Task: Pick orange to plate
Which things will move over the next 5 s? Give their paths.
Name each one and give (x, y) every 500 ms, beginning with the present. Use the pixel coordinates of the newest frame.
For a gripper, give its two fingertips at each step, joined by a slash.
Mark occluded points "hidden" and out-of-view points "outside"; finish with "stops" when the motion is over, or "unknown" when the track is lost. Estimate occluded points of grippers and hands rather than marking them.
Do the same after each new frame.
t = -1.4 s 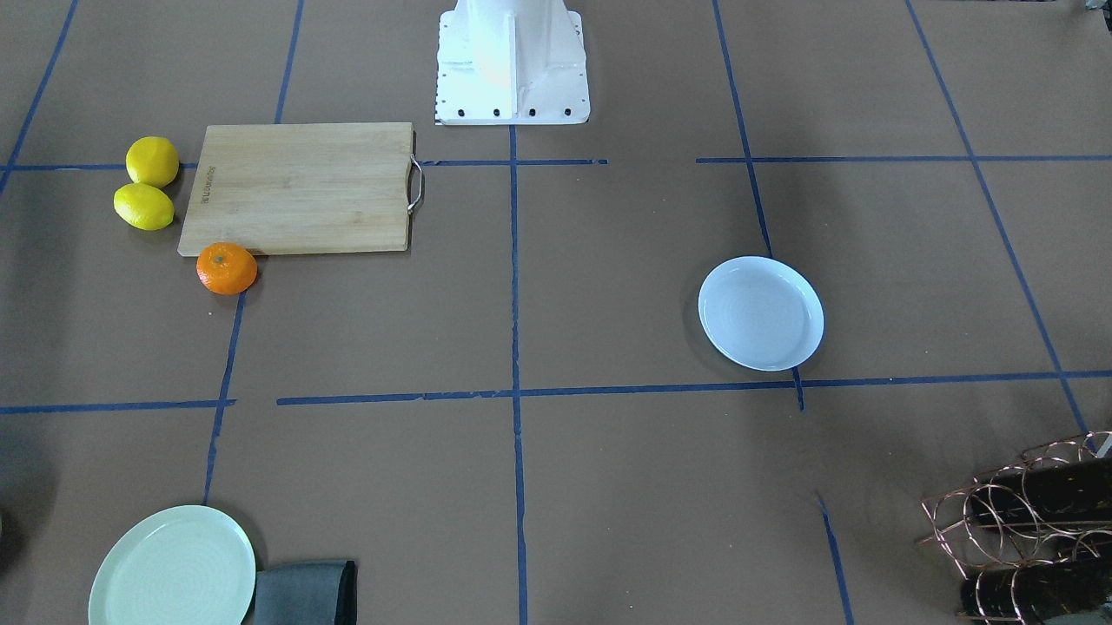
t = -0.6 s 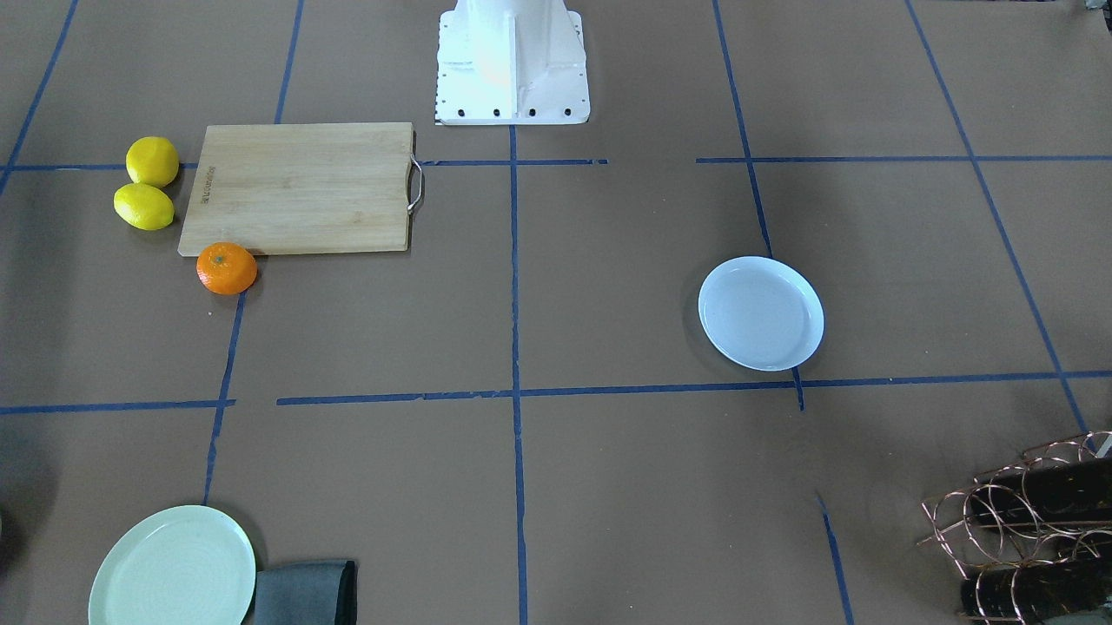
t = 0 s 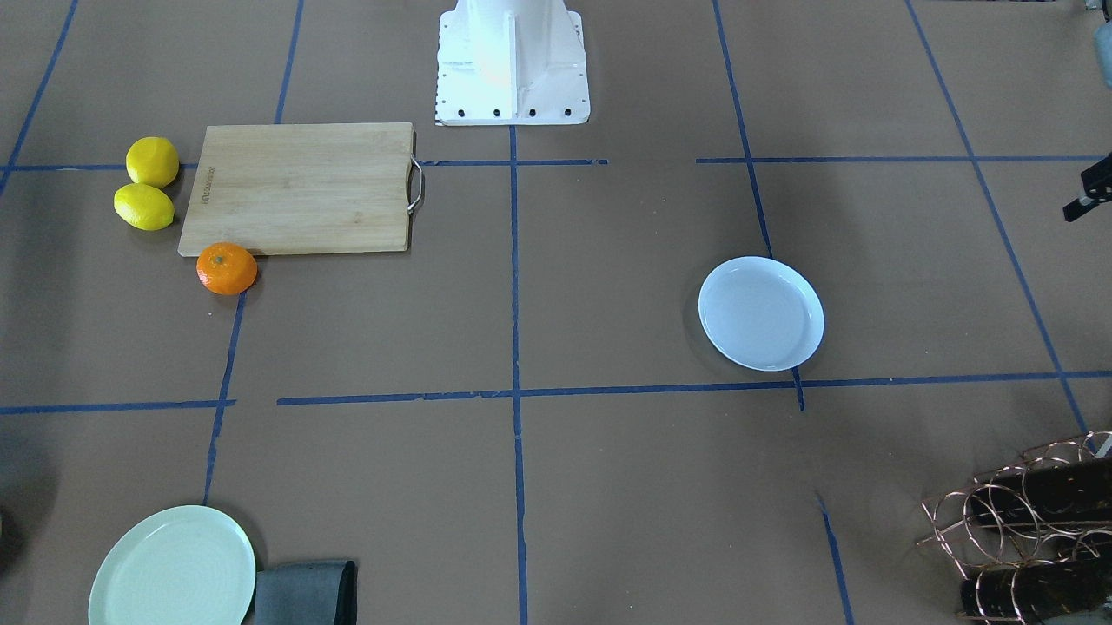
pale blue plate: (761, 314) (761, 314) (761, 314) (755, 309) (747, 303) (740, 296) (665, 296) (580, 297) (551, 300) (531, 304) (511, 307)
robot's left gripper: outside/(1070, 217) (984, 278)/(927, 262) (897, 298)/(842, 289) (841, 302)/(789, 292) (823, 304)/(780, 297) (798, 303)/(791, 302) (750, 310)/(749, 310) (645, 300)/(643, 300) (580, 308)/(579, 308) (571, 305)/(569, 305) (572, 297)/(542, 292)
robot's right gripper: outside outside outside outside outside outside outside outside outside outside (115, 293)/(48, 319)

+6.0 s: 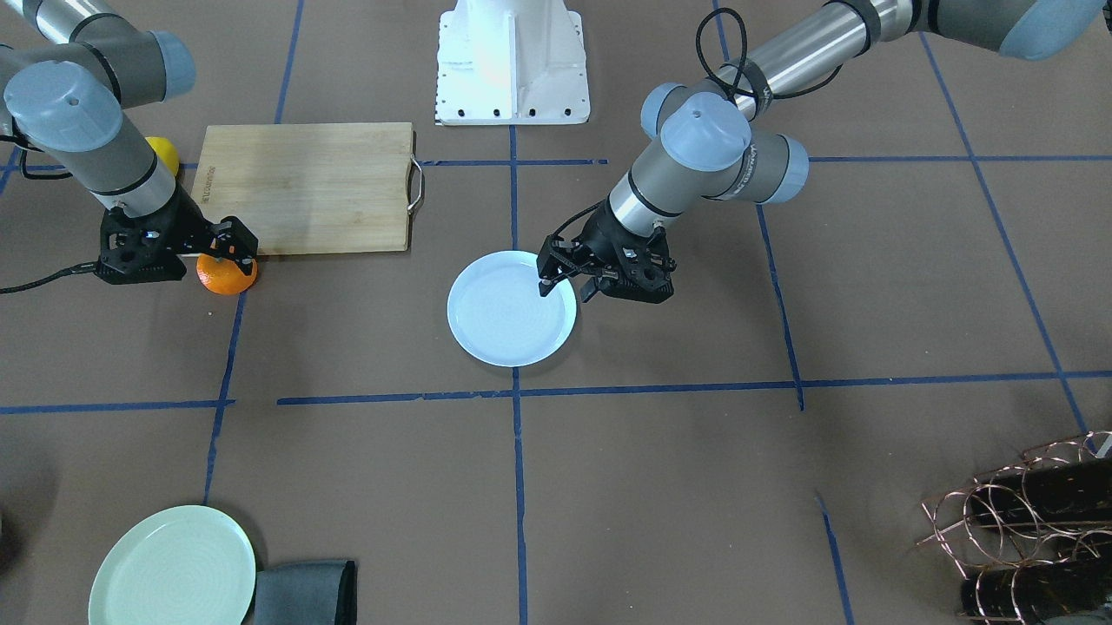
orange: (226, 267) (226, 267) (226, 267) (238, 269) (322, 279) (407, 289) (458, 295) (483, 299) (509, 302) stops
robot's left gripper: (579, 299)/(540, 293) (579, 299)/(541, 293) (580, 299)/(541, 293) (579, 299)/(541, 292) (582, 296)/(543, 288) (650, 277)/(611, 265) (702, 271)/(662, 258) stops
robot's right gripper: (252, 272)/(189, 277) (264, 268)/(202, 273) (262, 273)/(200, 277) (261, 275)/(201, 278) (277, 272)/(228, 275) (414, 292)/(365, 292) (520, 305)/(471, 303) (534, 310)/(487, 307) (535, 313)/(488, 310) (541, 311)/(485, 307) (519, 274)/(458, 276)

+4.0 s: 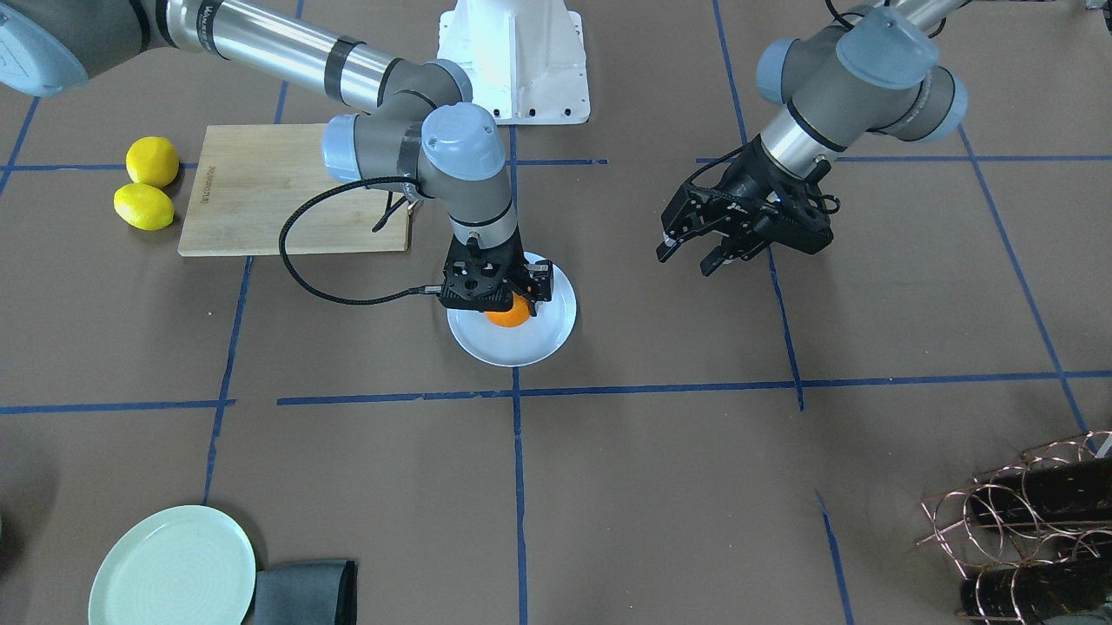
robot's left gripper: (700, 272)/(660, 259) (699, 272)/(658, 259) (702, 273)/(661, 260) (750, 294)/(707, 281) (931, 313)/(880, 296) outside outside outside outside stops
robot's right gripper: (535, 313)/(488, 310) (541, 311)/(485, 307) (519, 274)/(458, 276) (348, 266)/(286, 268) (122, 292)/(53, 300) outside outside outside outside stops

